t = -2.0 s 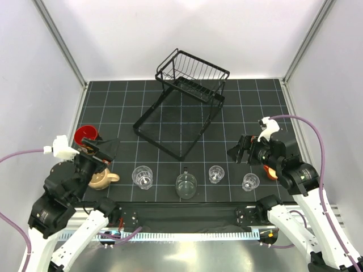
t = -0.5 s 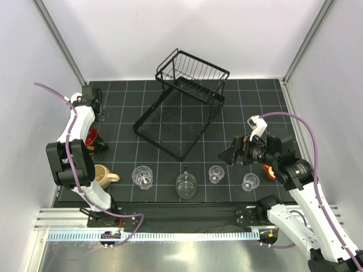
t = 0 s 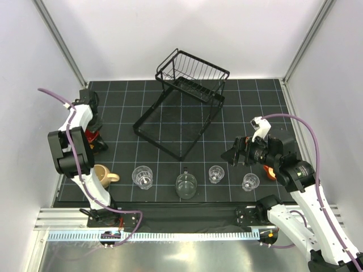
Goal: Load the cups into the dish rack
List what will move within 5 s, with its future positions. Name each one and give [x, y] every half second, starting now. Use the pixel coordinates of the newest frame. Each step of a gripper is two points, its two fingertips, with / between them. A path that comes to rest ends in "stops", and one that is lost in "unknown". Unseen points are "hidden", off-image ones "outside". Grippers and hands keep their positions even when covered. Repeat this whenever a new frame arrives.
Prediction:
black mug with orange floral pattern: [90, 140] [95, 132] [127, 127] [132, 128] [135, 128] [134, 126] [133, 125] [149, 127] [166, 121] [163, 122] [169, 118]
left gripper: [99, 128]/[94, 130] [99, 122]/[94, 126] [127, 118]/[122, 122] [131, 121]/[126, 124] [133, 122]/[129, 124] [132, 122]/[128, 124] [130, 122]/[126, 124] [135, 129]/[129, 128] [131, 135]/[124, 132] [129, 139]/[121, 138] [128, 141]/[121, 140]
right gripper: [221, 155]/[227, 160] [219, 157]/[225, 162] [188, 161]/[191, 169] [150, 162]/[155, 166] [139, 154]/[143, 157] [134, 150]/[139, 153] [130, 147]/[135, 150] [145, 146]/[150, 150] [168, 136]/[172, 139] [161, 136]/[165, 138] [165, 132]/[168, 134]

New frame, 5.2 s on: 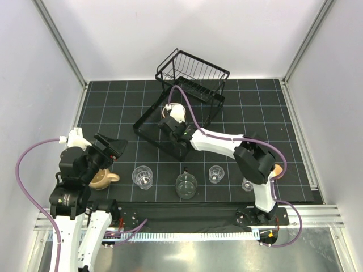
black mug with orange floral pattern: [174, 116] [173, 117] [174, 115] [175, 116] [175, 116] [177, 113] [180, 109] stops
left gripper: [128, 141]/[121, 140] [128, 141]/[121, 140] [128, 141]/[121, 140] [128, 142]/[121, 141] [128, 141]/[121, 140] [129, 141]/[122, 140] [133, 143]/[124, 143] [135, 146]/[123, 148] [128, 141]/[116, 147] [114, 145]/[101, 155] [109, 160]/[98, 167]
right gripper: [169, 129]/[173, 131] [168, 130]/[172, 132] [168, 128]/[172, 130] [165, 132]/[174, 130] [162, 132]/[172, 128] [165, 125]/[170, 122] [168, 127]/[174, 123] [167, 139]/[173, 138] [176, 143]/[180, 150] [174, 145]/[178, 154] [176, 149]/[181, 157]

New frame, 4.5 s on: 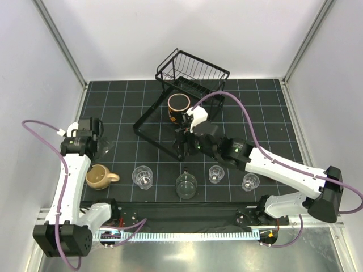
round beige mug: [100, 177] [100, 177] [100, 178] [103, 168] [116, 143] [125, 129] [128, 128] [129, 126] [128, 126] [145, 128] [157, 127]
left gripper: [113, 145]/[99, 155] [108, 162]/[98, 168] [105, 169]/[98, 172] [108, 158]/[103, 164] [121, 135]/[115, 140] [129, 126]/[124, 128] [130, 127]/[125, 128] [132, 129]/[125, 129] [133, 133]/[122, 131] [132, 132]/[125, 132] [126, 137]/[118, 136]
right gripper: [174, 145]/[178, 154] [177, 149]/[181, 158] [180, 152]/[184, 161] [178, 154]/[182, 162] [163, 154]/[168, 160] [149, 150]/[155, 155] [139, 144]/[144, 149] [131, 141]/[137, 145] [129, 142]/[134, 146] [146, 142]/[151, 145] [161, 140]/[165, 142]

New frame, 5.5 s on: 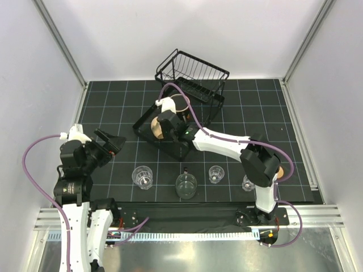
black mug with orange floral pattern: [179, 109] [179, 109] [179, 109] [182, 106] [187, 100] [191, 96] stops
round beige mug: [163, 128] [163, 127] [170, 130] [170, 124] [175, 116] [178, 112] stops
left gripper: [126, 138]/[119, 137] [128, 141]/[121, 139] [129, 141]/[121, 139] [129, 141]/[121, 139] [129, 141]/[122, 139] [132, 142]/[123, 141] [144, 145]/[130, 150] [148, 151]/[134, 156] [159, 156]/[148, 165] [175, 163]/[171, 180] [186, 174]/[183, 188]
right gripper: [168, 137]/[172, 138] [171, 137]/[175, 138] [173, 143]/[177, 143] [174, 137]/[178, 137] [177, 129]/[181, 130] [178, 125]/[184, 126] [175, 127]/[185, 126] [168, 135]/[182, 131] [178, 145]/[189, 147] [204, 157]/[209, 167] [212, 163]/[220, 174]

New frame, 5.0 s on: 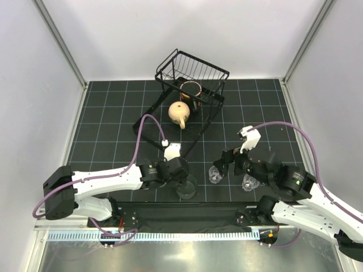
grey mug: [186, 185] [188, 188] [183, 175] [180, 163] [180, 158] [179, 162] [177, 164] [177, 164] [177, 162] [177, 151] [180, 139]
left gripper: [187, 175]/[184, 189] [192, 182]/[189, 191] [180, 169]/[180, 177] [173, 156]/[177, 164] [174, 149]/[178, 158] [174, 150]/[177, 158] [173, 152]/[176, 159] [173, 152]/[176, 159] [172, 151]/[176, 159] [160, 149]/[168, 162] [141, 145]/[159, 157]
right gripper: [213, 163]/[221, 175] [210, 165]/[219, 177] [204, 169]/[212, 177] [196, 166]/[202, 175] [188, 162]/[191, 175] [182, 166]/[182, 177] [181, 170]/[182, 179] [181, 170]/[183, 175] [181, 171]/[183, 174] [181, 161]/[183, 165] [184, 150]/[186, 154]

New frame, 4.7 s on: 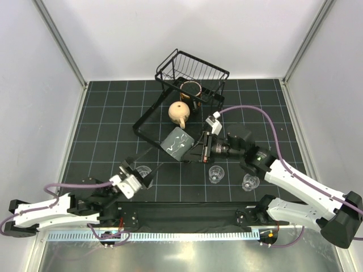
grey mug: [178, 144] [182, 134] [183, 131] [184, 127] [186, 123] [189, 122] [192, 120] stops
left gripper: [153, 147]/[163, 163] [131, 143]/[156, 151] [134, 144]/[155, 152] [136, 145]/[154, 153] [138, 146]/[154, 154] [142, 146]/[158, 155] [146, 147]/[162, 156] [150, 148]/[165, 158] [155, 150]/[168, 159] [171, 156]/[180, 164] [176, 159]/[183, 167]
right gripper: [181, 156]/[183, 160] [187, 144]/[189, 148] [187, 142]/[190, 145] [188, 140]/[191, 141] [189, 137]/[193, 137] [191, 134]/[195, 134] [192, 132]/[196, 132] [192, 134]/[199, 136] [194, 141]/[204, 144] [235, 141]/[245, 150] [256, 146]/[267, 157]

